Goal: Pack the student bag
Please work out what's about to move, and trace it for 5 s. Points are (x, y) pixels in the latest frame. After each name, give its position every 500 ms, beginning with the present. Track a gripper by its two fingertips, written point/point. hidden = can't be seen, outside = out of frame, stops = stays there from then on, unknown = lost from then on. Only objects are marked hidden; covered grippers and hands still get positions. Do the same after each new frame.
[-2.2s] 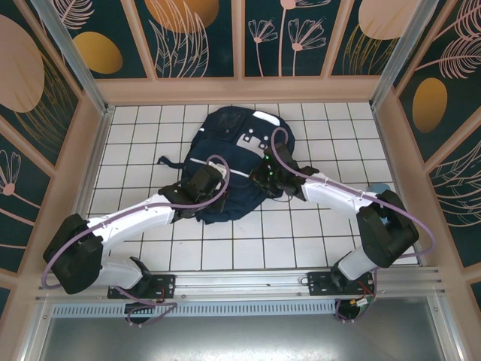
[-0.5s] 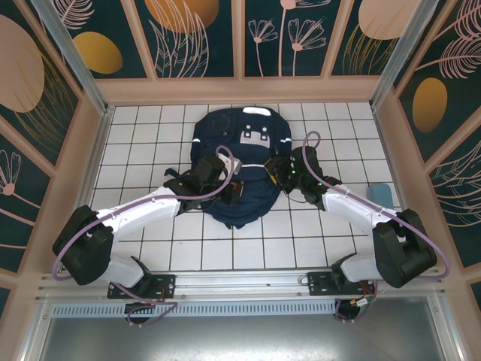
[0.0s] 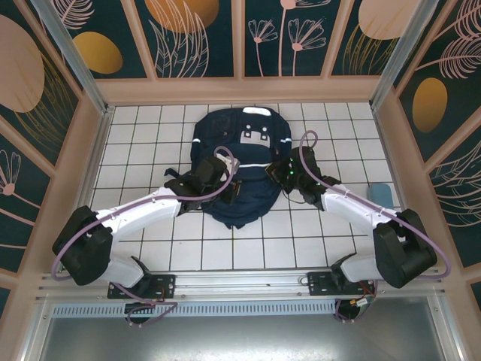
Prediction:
navy backpack: (240, 164) (243, 162) (243, 159) (245, 154) stops
light blue pencil case: (383, 205) (383, 205) (383, 205) (383, 205) (383, 205) (383, 205) (358, 198) (333, 191) (321, 190) (316, 194) (314, 194)
robot's left gripper: (236, 186)/(236, 186) (208, 181)/(208, 181) (202, 169)/(202, 169) (200, 161)/(206, 162) (176, 154)/(202, 152) (176, 158)/(202, 155) (179, 160)/(204, 158) (181, 162)/(206, 160) (184, 163)/(208, 161) (183, 167)/(207, 166) (183, 167)/(208, 166)
robot's right gripper: (269, 170)/(269, 170) (277, 164)/(277, 164) (275, 161)/(276, 161) (274, 154)/(283, 161) (326, 155)/(347, 171) (369, 176)/(385, 198) (368, 181)/(383, 204) (315, 167)/(332, 185) (317, 168)/(338, 183) (312, 185)/(332, 201) (307, 197)/(330, 209)

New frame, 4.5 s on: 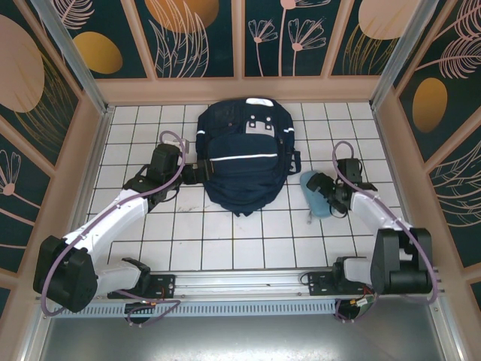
light blue pencil case: (316, 194) (314, 194) (311, 193) (313, 189) (318, 182) (323, 175) (321, 175) (320, 175) (308, 174) (286, 174) (278, 174)
robot's left gripper: (183, 167)/(207, 165) (183, 167)/(208, 166) (185, 168)/(209, 167) (196, 164)/(221, 166) (226, 163)/(249, 176) (223, 159)/(242, 172) (223, 153)/(238, 162) (224, 158)/(231, 164) (234, 153)/(235, 154) (235, 146)/(236, 147) (233, 143)/(234, 144)
robot's right gripper: (312, 185)/(332, 200) (307, 197)/(330, 209) (299, 204)/(321, 210) (306, 191)/(324, 197) (312, 185)/(329, 194) (310, 186)/(328, 194) (309, 186)/(326, 195) (307, 185)/(324, 193) (298, 187)/(314, 193) (275, 187)/(289, 189) (275, 187)/(289, 189)

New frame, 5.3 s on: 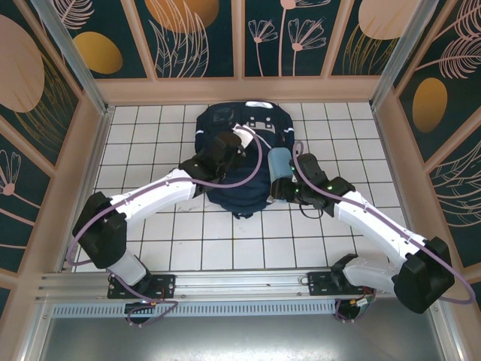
light blue pencil case: (281, 174) (281, 177) (268, 173) (259, 163) (257, 161) (254, 159) (250, 158) (247, 159) hidden hidden (250, 162)
robot's left gripper: (234, 139)/(235, 140) (235, 134)/(236, 135) (241, 139)/(242, 140) (241, 142)/(242, 142) (240, 143)/(241, 143) (241, 144)/(243, 145) (238, 144)/(240, 145) (240, 149)/(241, 150) (240, 153)/(241, 154) (238, 153)/(239, 153) (247, 156)/(248, 157)
robot's right gripper: (275, 190)/(290, 192) (278, 193)/(292, 196) (260, 185)/(274, 187) (253, 162)/(272, 171) (254, 170)/(269, 177) (254, 173)/(260, 177) (242, 167)/(247, 170) (253, 163)/(257, 168) (243, 162)/(246, 166) (241, 157)/(244, 161) (251, 159)/(258, 171)

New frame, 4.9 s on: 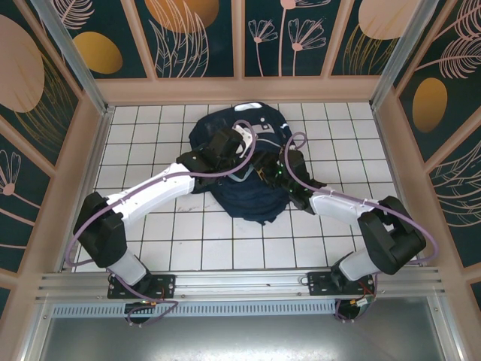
navy backpack: (245, 159) (245, 159) (245, 159) (247, 159) (247, 159) (248, 157) (248, 155) (239, 144) stops
robot's left gripper: (247, 156)/(248, 156) (247, 157)/(248, 157) (252, 157)/(253, 158) (256, 157)/(257, 158) (252, 147)/(265, 153) (212, 148)/(235, 149) (198, 166)/(218, 164) (211, 174)/(223, 177) (219, 165)/(228, 170) (226, 163)/(230, 165) (230, 166)/(230, 167)
robot's right gripper: (251, 158)/(257, 167) (250, 157)/(256, 167) (266, 163)/(268, 168) (259, 154)/(261, 160) (268, 155)/(271, 171) (298, 179)/(302, 192) (287, 176)/(293, 183) (285, 152)/(293, 159) (284, 154)/(293, 161) (267, 172)/(275, 179) (259, 175)/(265, 180)

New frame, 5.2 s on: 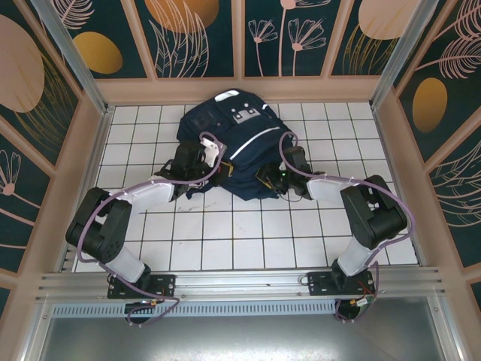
robot's left gripper: (231, 168)/(231, 168) (239, 175)/(242, 177) (215, 161)/(230, 165) (191, 161)/(212, 158) (192, 164)/(213, 159) (200, 169)/(217, 162) (216, 162)/(225, 157) (222, 160)/(225, 158) (219, 163)/(226, 159) (231, 162)/(236, 155) (238, 158)/(239, 155)
robot's right gripper: (258, 175)/(263, 180) (258, 175)/(264, 181) (256, 174)/(268, 177) (238, 172)/(249, 170) (237, 173)/(244, 171) (238, 174)/(242, 173) (240, 176)/(242, 175) (260, 171)/(262, 171) (270, 167)/(270, 167) (259, 169)/(259, 169) (259, 170)/(260, 170)

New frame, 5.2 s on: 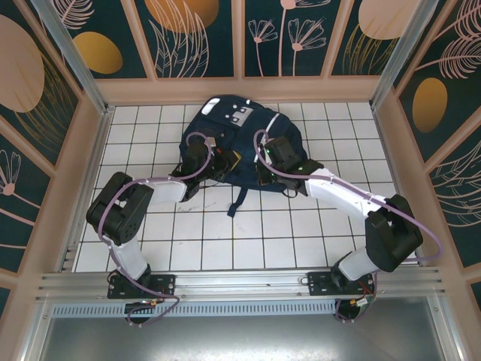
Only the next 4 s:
navy backpack: (244, 145) (234, 150) (225, 150) (224, 149) (224, 147) (223, 146) (240, 159) (246, 164) (245, 163)
robot's left gripper: (238, 157)/(238, 157) (222, 162)/(222, 161) (205, 157)/(205, 157) (205, 154)/(205, 154) (205, 154)/(205, 154) (204, 154)/(204, 154) (206, 148)/(206, 148) (188, 158)/(197, 148) (205, 170)/(209, 163)
robot's right gripper: (261, 170)/(261, 170) (270, 167)/(271, 167) (269, 160)/(269, 160) (263, 161)/(277, 158) (256, 156)/(268, 148) (256, 157)/(256, 156) (248, 178)/(248, 177) (237, 182)/(237, 181) (235, 181)/(236, 181)

